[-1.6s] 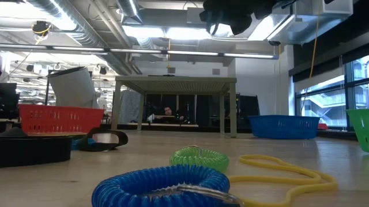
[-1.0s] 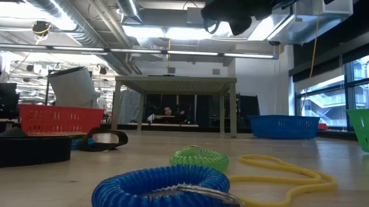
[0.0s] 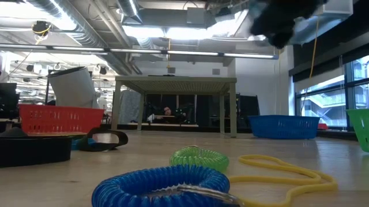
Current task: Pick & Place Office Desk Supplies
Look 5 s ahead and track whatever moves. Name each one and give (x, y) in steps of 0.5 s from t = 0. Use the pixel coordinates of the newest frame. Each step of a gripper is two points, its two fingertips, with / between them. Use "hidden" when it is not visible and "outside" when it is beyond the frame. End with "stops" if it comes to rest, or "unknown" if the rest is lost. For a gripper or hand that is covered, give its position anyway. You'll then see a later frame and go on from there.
robot's left gripper: outside outside (209, 2)/(212, 2) (209, 2)/(212, 2) (209, 2)/(212, 3) (210, 9)/(213, 11) (210, 14)/(214, 16) (210, 15)/(214, 15) (209, 16)/(214, 15) (210, 15)/(215, 14) (211, 19)/(216, 19)
robot's right gripper: (256, 31)/(255, 31) outside outside outside outside outside outside outside outside outside outside

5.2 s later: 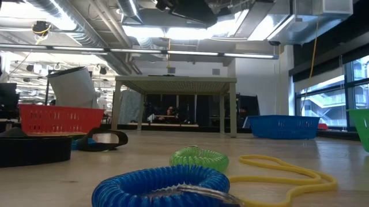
robot's left gripper: (211, 20)/(216, 21) (211, 20)/(216, 20) (207, 21)/(214, 21) (186, 23)/(188, 23) (118, 32)/(118, 32) (104, 3)/(104, 2) (104, 7)/(104, 6) stops
robot's right gripper: outside outside (265, 27)/(266, 28) (265, 38)/(266, 38) (239, 68)/(239, 68) (206, 53)/(207, 54) (194, 43)/(195, 44) outside/(179, 0) (219, 6)/(220, 8) (348, 55)/(349, 56) outside

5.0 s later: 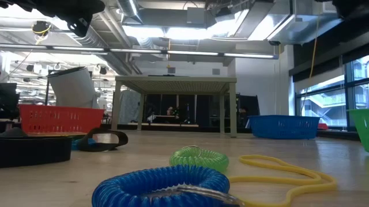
robot's right gripper: outside outside outside outside outside/(336, 6) outside outside outside outside outside (257, 31)/(257, 31)

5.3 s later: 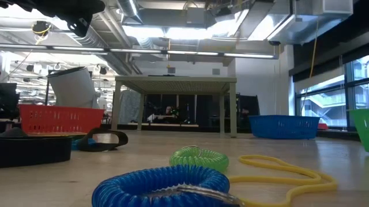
yellow rubber band: (222, 26) (228, 27) (234, 29) hidden hidden hidden hidden hidden (358, 38) (364, 29) hidden

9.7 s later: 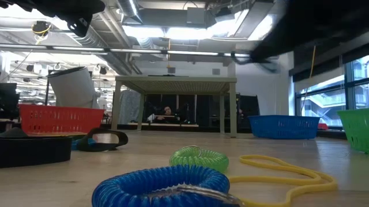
robot's right gripper: (246, 60)/(246, 60) (170, 43)/(171, 43) outside/(181, 1) outside outside outside outside outside outside (311, 14)/(312, 30) (298, 78)/(272, 86)

